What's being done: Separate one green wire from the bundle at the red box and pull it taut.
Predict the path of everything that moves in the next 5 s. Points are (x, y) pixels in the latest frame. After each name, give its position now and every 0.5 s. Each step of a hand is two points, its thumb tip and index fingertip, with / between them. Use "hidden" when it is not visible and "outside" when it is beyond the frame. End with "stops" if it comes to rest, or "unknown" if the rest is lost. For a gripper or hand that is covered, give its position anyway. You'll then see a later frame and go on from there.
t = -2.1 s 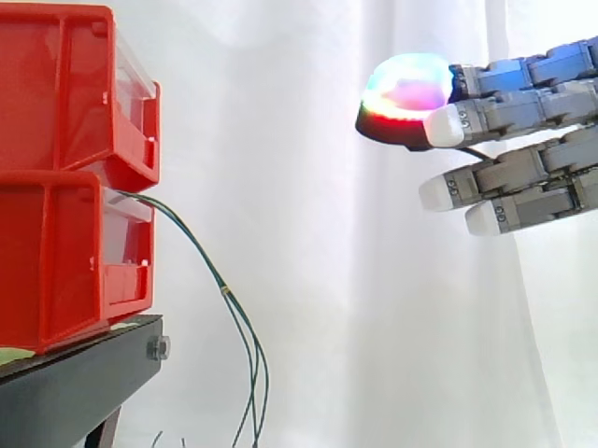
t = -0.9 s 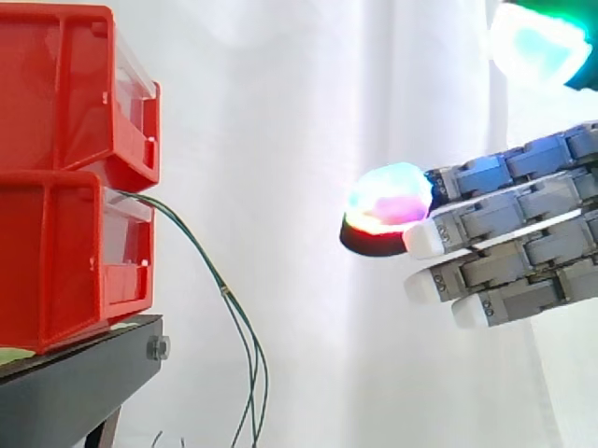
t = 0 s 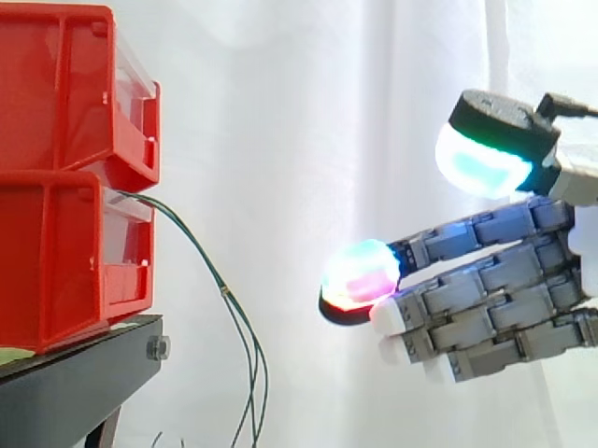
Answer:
green wire: (231, 295) (231, 295) (231, 295) (231, 295) (228, 297) (237, 298) (244, 297) (250, 297) (258, 297) (277, 284) (333, 223)
green wire: (229, 298) (229, 298) (229, 298) (229, 298) (226, 299) (235, 300) (242, 299) (248, 299) (256, 299) (275, 286) (330, 224)
green wire: (226, 301) (226, 301) (226, 301) (226, 301) (223, 301) (233, 302) (240, 301) (246, 301) (255, 301) (273, 287) (328, 225)
five-fingered robot hand: (458, 174)/(351, 265) (412, 217)/(316, 302) (367, 261)/(281, 338) (324, 245)/(244, 322) (295, 252)/(201, 335) (281, 256)/(185, 341) (274, 241)/(192, 318) (274, 245)/(202, 306) (280, 261)/(215, 303) (289, 253)/(231, 283) (311, 208)/(285, 203)

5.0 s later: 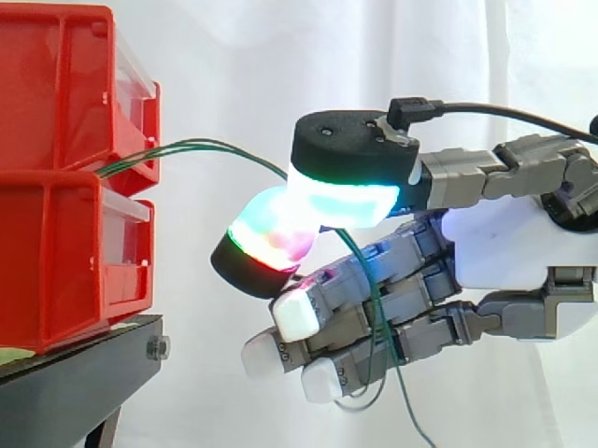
green wire: (333, 223) (364, 189) (351, 201) (341, 214) (343, 226) (347, 237) (359, 229) (378, 201) (395, 188) (388, 176) (398, 171)
green wire: (330, 224) (360, 191) (347, 203) (337, 215) (340, 228) (345, 238) (356, 228) (374, 200) (386, 185) (373, 182) (361, 198)
green wire: (328, 225) (356, 192) (342, 205) (332, 218) (336, 229) (342, 238) (353, 228) (370, 199) (382, 184) (365, 186) (327, 221)
five-fingered robot hand: (311, 208)/(285, 203) (320, 166)/(305, 178) (316, 172)/(297, 193) (314, 178)/(292, 207) (323, 185)/(303, 222) (344, 202)/(330, 245) (371, 213)/(359, 245) (396, 199)/(381, 215) (410, 186)/(389, 195) (419, 183)/(395, 188) (431, 189)/(400, 183)

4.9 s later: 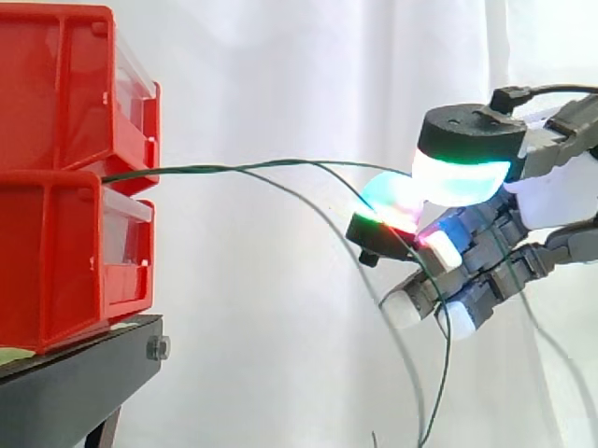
green wire: (398, 172) (396, 170) (393, 169) (392, 169) (374, 166) stops
green wire: (328, 220) (324, 224) (320, 227) (314, 231) (313, 236) (309, 242) (305, 246) stops
five-fingered robot hand: (433, 191)/(400, 183) (425, 180)/(402, 181) (417, 168)/(405, 179) (418, 169)/(406, 179) (421, 169)/(410, 179) (428, 170)/(416, 180) stops

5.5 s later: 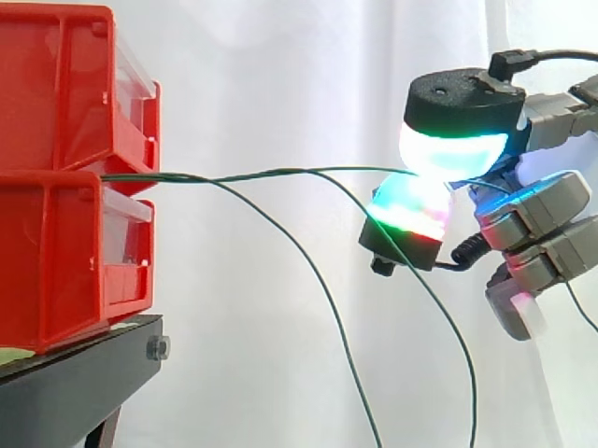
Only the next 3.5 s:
green wire: (374, 169) (374, 169) (374, 169) (375, 167) (376, 165) (377, 162) (378, 159) (378, 157)
green wire: (302, 249) (302, 249) (301, 250) (300, 250) (299, 250) (297, 252) (293, 253) (291, 254)
five-fingered robot hand: (431, 172)/(419, 182) (431, 172)/(419, 182) (431, 171)/(419, 182) (433, 170)/(421, 180) (436, 168)/(423, 178) (439, 166)/(427, 176) (444, 162)/(432, 173) (448, 161)/(435, 171)

